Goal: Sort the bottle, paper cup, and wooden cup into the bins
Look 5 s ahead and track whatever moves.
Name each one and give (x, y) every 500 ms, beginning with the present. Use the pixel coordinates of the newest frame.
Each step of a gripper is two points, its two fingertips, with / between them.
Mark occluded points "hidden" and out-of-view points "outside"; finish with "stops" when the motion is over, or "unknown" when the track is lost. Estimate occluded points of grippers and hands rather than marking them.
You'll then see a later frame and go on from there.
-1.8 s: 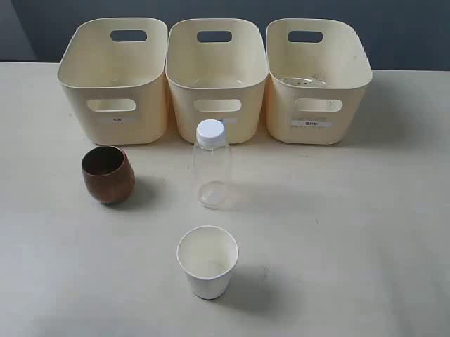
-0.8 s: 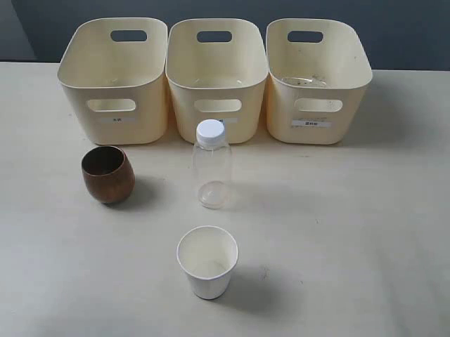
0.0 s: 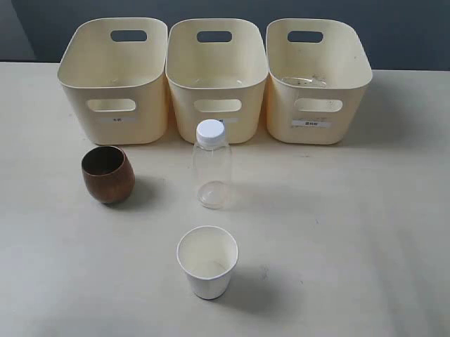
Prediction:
robot's right gripper: outside outside outside outside outside outside outside (298, 64)/(319, 68) (226, 88)/(255, 79) (199, 121)/(239, 108) (190, 125)/(230, 113)

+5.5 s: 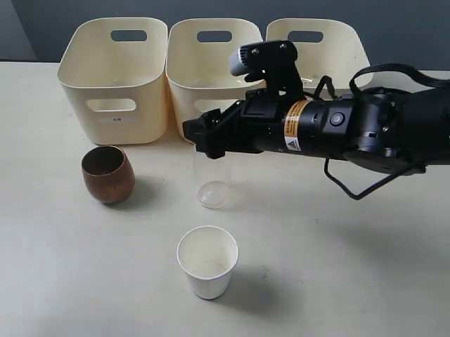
clear plastic bottle with white cap: (212, 164) (212, 164) (212, 164) (212, 164) (211, 165) (210, 165) (231, 131) (295, 62) (344, 20) (333, 23) (316, 39)
robot's right gripper: (185, 129)/(225, 116) (189, 132)/(224, 122) (185, 131)/(222, 120) (188, 132)/(226, 122) (188, 136)/(224, 128) (192, 130)/(218, 125) (207, 94)/(236, 87) (253, 11)/(290, 3) outside outside outside

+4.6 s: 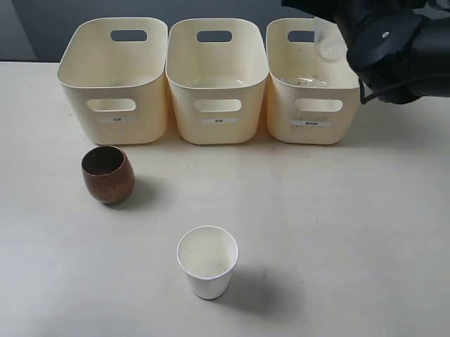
clear plastic bottle with white cap: (329, 21) (313, 44) (294, 84) (295, 95) (295, 95) hidden hidden (295, 95) stops
robot's right gripper: outside (300, 1)/outside outside (205, 74)/(249, 69) (212, 153)/(252, 140) (219, 174)/(258, 163) (202, 192)/(243, 175) (205, 227)/(247, 205) (207, 229)/(250, 208) (211, 235)/(254, 215) (212, 241)/(255, 221)

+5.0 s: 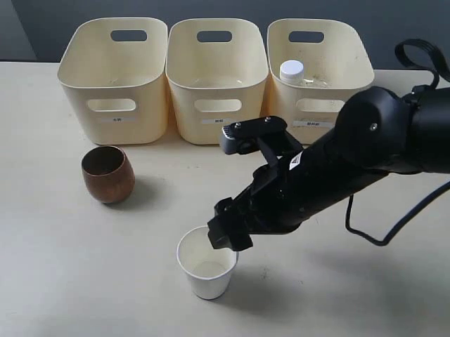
white paper cup: (207, 262) (207, 262) (210, 262) (214, 256) (214, 234) (184, 161) (169, 85) (203, 32) (219, 19) (218, 27) (212, 31)
robot's right gripper: (212, 241)/(255, 221) (212, 240)/(256, 223) (220, 247)/(253, 235) (223, 244)/(249, 236) (228, 227)/(229, 227) (199, 155)/(199, 155) (186, 83)/(187, 83) (223, 20)/(224, 20) (240, 25)/(240, 25) (232, 31)/(233, 32) (229, 32)/(230, 32)

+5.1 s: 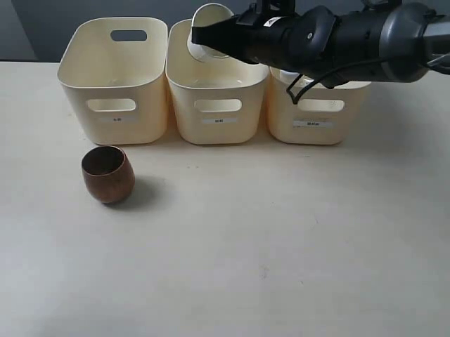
white paper cup: (212, 33) (225, 69) (214, 76) stops
robot's right gripper: (228, 35)/(228, 35) (212, 41)/(241, 43) (195, 54)/(221, 56) (172, 96)/(198, 99) (115, 153)/(145, 150) (115, 159)/(145, 158) (96, 167)/(126, 166) (103, 157)/(132, 157) (97, 152)/(126, 152) (97, 152)/(126, 152) (106, 161)/(133, 160)

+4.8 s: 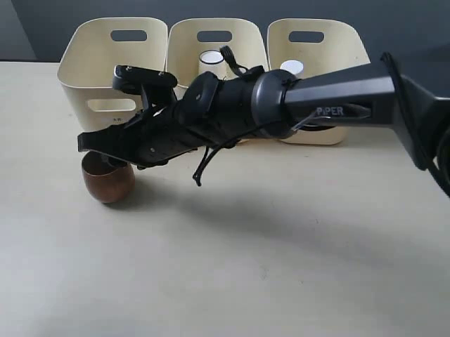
brown wooden cup: (108, 175) (108, 175) (108, 175) (108, 175) (89, 161) (65, 137) (76, 103) (86, 69) (97, 57) (109, 76) (120, 95)
robot's right gripper: (102, 157)/(130, 156) (107, 158)/(135, 157) (108, 156)/(135, 156) (112, 165)/(139, 166) (117, 173)/(122, 173) (82, 107)/(87, 107) (101, 8)/(107, 9) (123, 20)/(128, 21) (117, 42)/(122, 42) (100, 43)/(134, 47) (82, 33)/(118, 38)

